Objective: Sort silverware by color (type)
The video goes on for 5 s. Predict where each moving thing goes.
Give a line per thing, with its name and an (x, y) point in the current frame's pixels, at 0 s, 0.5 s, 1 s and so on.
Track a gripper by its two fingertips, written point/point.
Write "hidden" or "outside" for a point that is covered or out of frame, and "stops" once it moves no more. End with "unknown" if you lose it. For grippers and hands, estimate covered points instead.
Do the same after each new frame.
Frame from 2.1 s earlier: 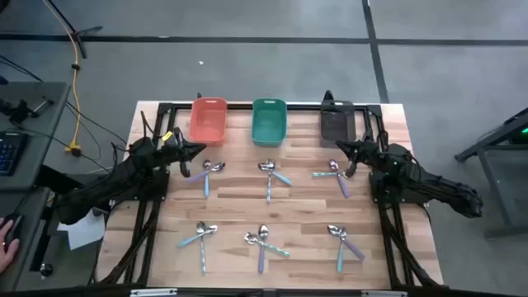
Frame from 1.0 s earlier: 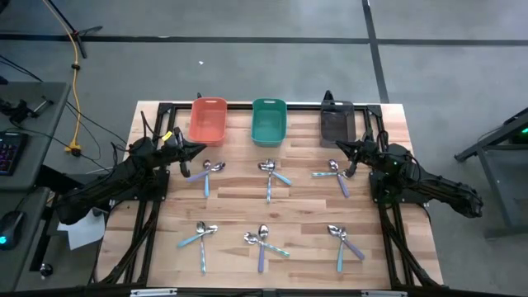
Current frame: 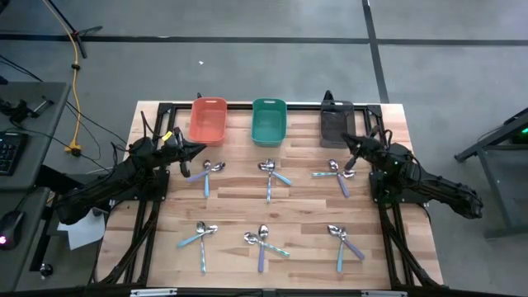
spoon with blue handle: (274, 173) (274, 173) (274, 173) (274, 173) (274, 173) (274, 173) (274, 173) (274, 173) (274, 173) (274, 173) (284, 160)
robot's right gripper: (341, 134)/(341, 134) (343, 132)/(343, 132) (343, 131)/(343, 131) (340, 141)/(340, 141) (328, 150)/(328, 150) (321, 153)/(321, 153) (301, 157)/(302, 151) (284, 172)/(286, 166) (276, 178)/(278, 172) stops

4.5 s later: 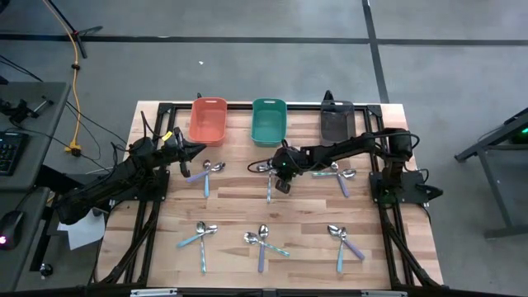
spoon with blue handle: (274, 173) (284, 159) (295, 144) (337, 109) (338, 117) (336, 121) (334, 125) stops
robot's right gripper: (276, 175)/(277, 174) (277, 175)/(277, 174) (299, 148)/(299, 147) (335, 114)/(336, 114) (337, 118)/(338, 118) (332, 125)/(333, 125) (331, 127)/(336, 124) (334, 133)/(335, 132) (331, 160)/(331, 160) (339, 154)/(339, 154) (342, 148)/(342, 148)

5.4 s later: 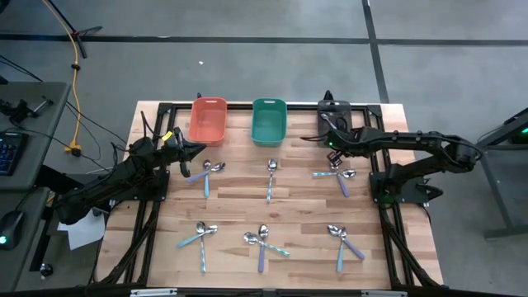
spoon with green patterned handle: (265, 245) (265, 245) (265, 245) (265, 245) (265, 245) (265, 245) (265, 245) (265, 245) (265, 245) (264, 244) (265, 231)
robot's left gripper: (206, 145)/(206, 145) (206, 145)/(206, 145) (208, 151)/(208, 151) (211, 161)/(211, 161) (213, 167)/(213, 167) stops
robot's right gripper: (345, 146)/(345, 146) (344, 145)/(344, 145) (334, 166)/(334, 166) (321, 206)/(321, 206) (289, 234)/(289, 229) (272, 247)/(273, 239) (268, 243)/(270, 235) (266, 246)/(268, 239) (267, 246)/(269, 239) (268, 242)/(269, 238) (265, 241)/(265, 240)

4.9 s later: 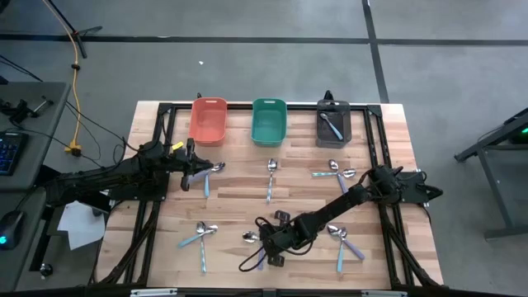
spoon with green patterned handle: (265, 240) (264, 193) (264, 146) (267, 122) (269, 119) (267, 122) stops
robot's right gripper: (267, 240)/(267, 240) (257, 221)/(257, 220) (260, 153)/(260, 152) (265, 120)/(265, 120) (270, 121)/(270, 121) (269, 125)/(270, 125) (264, 121)/(267, 119) (274, 137)/(274, 137) (303, 176)/(303, 176) (329, 218)/(329, 218) (347, 237)/(347, 236)

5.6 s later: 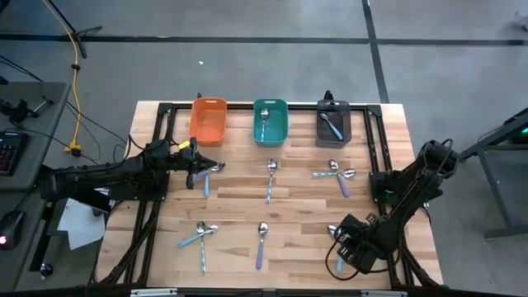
spoon with purple handle: (346, 242) (346, 242) (346, 242) (346, 242) (346, 242) (346, 242) (345, 243) (344, 238) (308, 217) (275, 186) (275, 174)
robot's left gripper: (217, 164)/(217, 164) (217, 164)/(217, 164) (217, 164)/(217, 164) (217, 164)/(217, 164) (217, 164)/(217, 164) (217, 164)/(217, 164) (217, 164)/(217, 165) (217, 164)/(217, 164) (217, 165)/(217, 165) (217, 173)/(217, 173) (219, 174)/(219, 176)
robot's right gripper: (348, 242)/(353, 236) (344, 247)/(349, 240) (345, 247)/(350, 241) (344, 247)/(348, 241) (344, 247)/(348, 241) (344, 247)/(348, 241) (346, 244)/(346, 244) (346, 239)/(346, 239) (308, 215)/(308, 215) (269, 186)/(269, 186) (266, 166)/(266, 166)

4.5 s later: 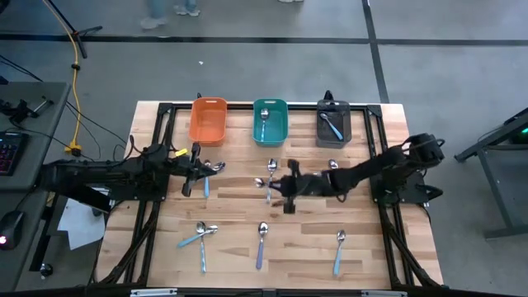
spoon with purple handle: (275, 186) (275, 174) (274, 167) (273, 171) (274, 174) (275, 175) (275, 176) (274, 176) (271, 174) (257, 162) (229, 118)
robot's left gripper: (217, 173)/(217, 173) (219, 174)/(219, 176) (227, 171)/(226, 178) (242, 170)/(242, 179) (259, 172)/(259, 182) (267, 174)/(267, 183) (267, 177)/(267, 180) (267, 177)/(267, 180) (264, 175)/(264, 178) (253, 167)/(253, 170) (214, 128)/(215, 130)
robot's right gripper: (269, 186)/(269, 186) (266, 166)/(266, 166) (265, 165)/(265, 165) (260, 172)/(260, 172) (260, 173)/(260, 173) (260, 176)/(260, 176) (260, 177)/(260, 176) (260, 178)/(260, 175) (260, 176)/(261, 170) (267, 171)/(268, 165) (284, 164)/(285, 162)

